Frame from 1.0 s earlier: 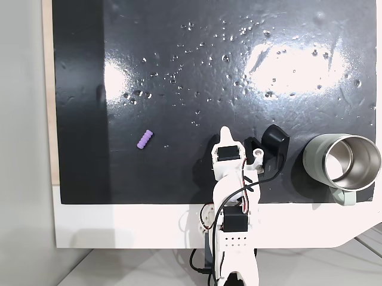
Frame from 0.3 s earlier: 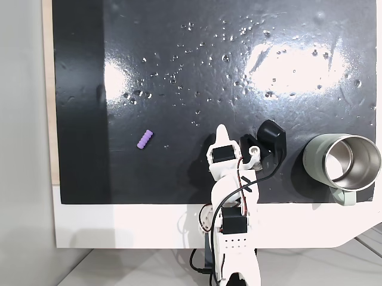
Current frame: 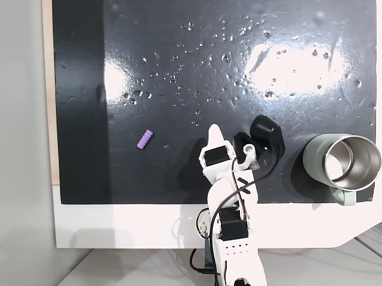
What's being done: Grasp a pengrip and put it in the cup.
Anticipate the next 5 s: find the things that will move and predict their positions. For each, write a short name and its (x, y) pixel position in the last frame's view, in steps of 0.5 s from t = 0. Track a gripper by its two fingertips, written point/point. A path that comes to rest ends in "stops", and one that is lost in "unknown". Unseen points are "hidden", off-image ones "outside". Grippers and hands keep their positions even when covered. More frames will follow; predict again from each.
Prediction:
purple pen grip: (145, 139) (145, 139) (145, 139) (145, 139) (145, 139) hidden hidden hidden hidden (261, 112) (314, 151)
gripper: (220, 125)/(220, 125) (209, 116)/(209, 116) (208, 100)/(208, 100) (194, 101)/(194, 101) (173, 118)/(170, 114) (165, 127)/(155, 119) (155, 136)/(144, 129) (152, 138)/(152, 137) (162, 122)/(161, 122) (251, 107)/(250, 106) (325, 152)/(325, 151)

